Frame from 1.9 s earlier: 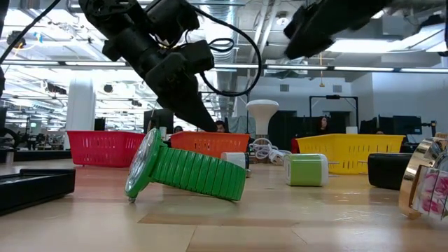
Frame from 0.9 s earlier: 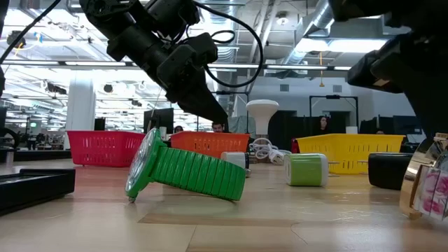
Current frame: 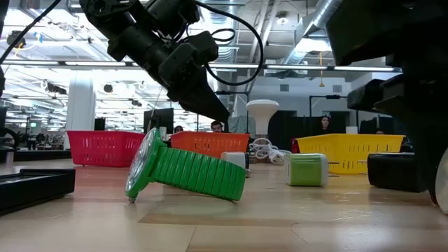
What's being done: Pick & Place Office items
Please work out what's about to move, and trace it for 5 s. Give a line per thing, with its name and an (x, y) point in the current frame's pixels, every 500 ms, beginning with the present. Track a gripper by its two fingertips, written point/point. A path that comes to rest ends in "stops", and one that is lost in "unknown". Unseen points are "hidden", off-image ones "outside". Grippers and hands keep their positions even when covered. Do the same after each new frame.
gold watch with floral strap: (445, 182) (447, 161) (417, 98) (385, 63) (350, 125) (351, 133) hidden hidden hidden hidden hidden
orange basket: (209, 149) (209, 149) (209, 149) (209, 149) (209, 149) (209, 149) (209, 149) (209, 149) (211, 149) (215, 150) (219, 150)
robot's left gripper: (227, 119)/(227, 116) (228, 117)/(229, 114) (231, 114)/(231, 110) (232, 112)/(232, 108) (234, 109)/(234, 105) (234, 107)/(234, 102) (236, 103)/(236, 98) (242, 94)/(242, 88) (242, 83)/(243, 74) (230, 149)/(233, 146) (219, 138)/(223, 137)
robot's right gripper: outside outside (414, 81)/(411, 81) (349, 79)/(348, 79) (332, 128)/(332, 128) (342, 143)/(342, 143) (338, 143)/(337, 142) (309, 111)/(307, 111) (319, 111)/(315, 113) (311, 103)/(307, 106) (315, 103)/(310, 105)

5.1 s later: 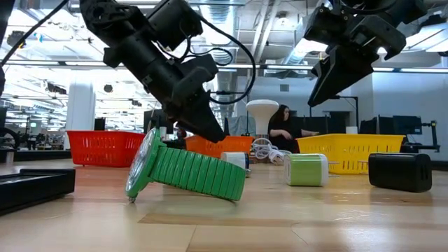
robot's left gripper: (218, 139)/(223, 138) (224, 127)/(231, 123) (232, 146)/(240, 146) (230, 153)/(239, 154) (229, 167)/(236, 169) (232, 165)/(237, 166) (209, 119)/(212, 118) (151, 95)/(155, 94) (116, 137)/(122, 139) (126, 133)/(132, 133) (158, 110)/(163, 107)
robot's right gripper: (315, 103)/(310, 105) (314, 101)/(309, 104) (312, 101)/(307, 103) (313, 101)/(308, 103) (313, 101)/(308, 103) (313, 101)/(308, 103) (313, 101)/(308, 103) (313, 101)/(309, 104) (313, 101)/(308, 104) (312, 100)/(308, 103) (302, 91)/(298, 94)

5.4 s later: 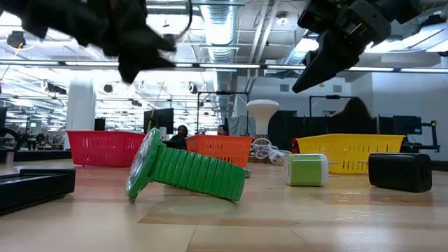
flat black case: (32, 190) (32, 190) (32, 190) (32, 190) (32, 190) (32, 190) (36, 186) (35, 185) (34, 184) (27, 180) (23, 181)
robot's left gripper: (176, 63)/(176, 51) (214, 21)/outside (131, 50)/outside outside outside/(49, 141) outside/(37, 176) (18, 189)/(55, 176) (23, 191)/(49, 178) (12, 208)/(38, 199) outside/(9, 175) outside
robot's right gripper: (298, 87)/(294, 91) (298, 87)/(294, 91) (304, 93)/(300, 96) (294, 92)/(290, 94) (282, 89)/(280, 90) stops

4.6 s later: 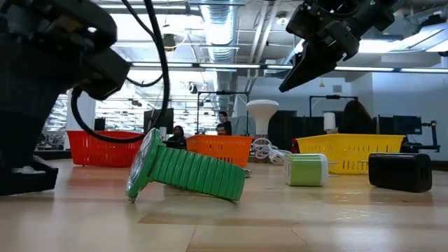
flat black case: (24, 178) (22, 181) (22, 181) (24, 183) (31, 182) (66, 173) (102, 164) (141, 156) (182, 148) (206, 143) hidden
robot's left gripper: outside/(7, 167) outside/(11, 140) outside/(11, 131) outside/(15, 174) outside outside (68, 176)/(83, 169) (178, 115)/(187, 110) (206, 119)/(213, 118) (202, 131)/(212, 131) (207, 91)/(217, 85)
robot's right gripper: (284, 89)/(281, 91) (284, 89)/(281, 91) (285, 90)/(281, 91) (285, 90)/(281, 91) (285, 90)/(281, 91) (285, 90)/(281, 91) (285, 89)/(282, 91) (288, 85)/(284, 88) (297, 83)/(290, 87) (299, 80)/(292, 84) (307, 72)/(299, 78)

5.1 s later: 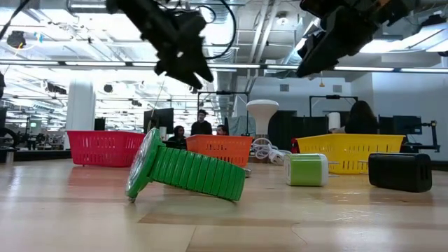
watch with pink strap: (234, 172) (234, 172) (234, 172) (234, 172) (239, 172) (256, 164) (284, 145) (312, 127) (327, 120) (321, 128) (316, 135)
robot's left gripper: (202, 87)/(211, 81) (179, 98)/(184, 91) (181, 97)/(186, 90) (182, 97)/(187, 89) (183, 95)/(188, 88) (183, 95)/(188, 88) (184, 93)/(190, 85) stops
robot's right gripper: (306, 68)/(298, 74) (261, 43)/(255, 52) (228, 108)/(216, 110) (224, 183)/(199, 173) (216, 182)/(208, 178) (227, 126)/(226, 126) (271, 28)/(271, 28) (313, 92)/(313, 92) (322, 128)/(321, 127) (318, 112)/(315, 113) (324, 70)/(320, 75)

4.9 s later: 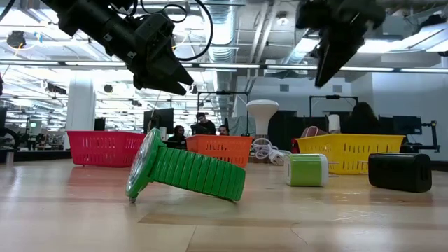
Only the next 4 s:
green and white charger: (307, 170) (307, 170) (307, 170) (307, 170) (306, 170) (303, 170) (300, 169) (280, 158) (240, 121)
robot's left gripper: (186, 92)/(191, 83) (185, 92)/(191, 83) (187, 90)/(193, 81) (187, 89)/(193, 80) (189, 88)/(195, 78) (189, 87)/(195, 77) (190, 86)/(196, 76) (192, 81)/(195, 71) (181, 57)/(169, 55)
robot's right gripper: (321, 84)/(318, 87) (347, 25)/(335, 37) (342, 20)/(331, 29) (308, 68)/(303, 74) (303, 86)/(284, 100) (308, 161)/(289, 161) (311, 183)/(293, 179) (294, 179)/(285, 177) (236, 131)/(233, 136)

